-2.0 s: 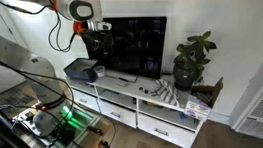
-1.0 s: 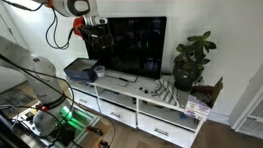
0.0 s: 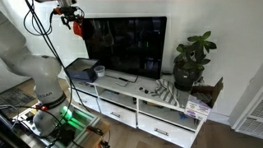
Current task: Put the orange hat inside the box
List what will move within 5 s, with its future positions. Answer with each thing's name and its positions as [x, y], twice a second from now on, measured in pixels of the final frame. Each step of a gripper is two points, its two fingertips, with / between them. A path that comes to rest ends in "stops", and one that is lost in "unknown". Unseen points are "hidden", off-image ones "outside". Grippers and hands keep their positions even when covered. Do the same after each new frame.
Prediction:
orange hat: [81, 29] [81, 29] [81, 29] [81, 29] [81, 29] [79, 27] [74, 25] [58, 23] [55, 29] [60, 40] [64, 46]
gripper: [81, 28]/[71, 29] [82, 28]/[72, 29] [84, 29]/[75, 29] [85, 29]/[76, 29] [84, 29]/[79, 29] [81, 28]/[81, 28] [74, 23]/[74, 23] [60, 23]/[60, 23] [55, 28]/[55, 28] [62, 42]/[62, 42] [66, 51]/[66, 51]

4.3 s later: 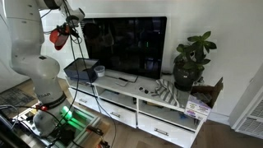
orange hat: [59, 38] [63, 44] [66, 50] [70, 56] [73, 57] [74, 58] [77, 61] [78, 63] [79, 66] [80, 67] [82, 68]
gripper: [59, 36]/[59, 36] [66, 51]/[66, 51] [66, 51]/[66, 51] [70, 53]/[70, 53] [72, 55]/[72, 55] [73, 57]/[73, 57] [75, 60]/[75, 59] [76, 64]/[76, 63] [80, 68]/[79, 68] [84, 71]/[80, 68] [85, 67]/[78, 64]

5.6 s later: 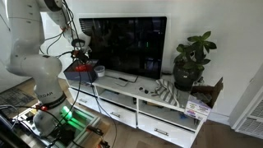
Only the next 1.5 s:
gripper: [82, 65]/[74, 62] [78, 62]/[69, 58] [72, 62]/[64, 58] [74, 63]/[66, 61]

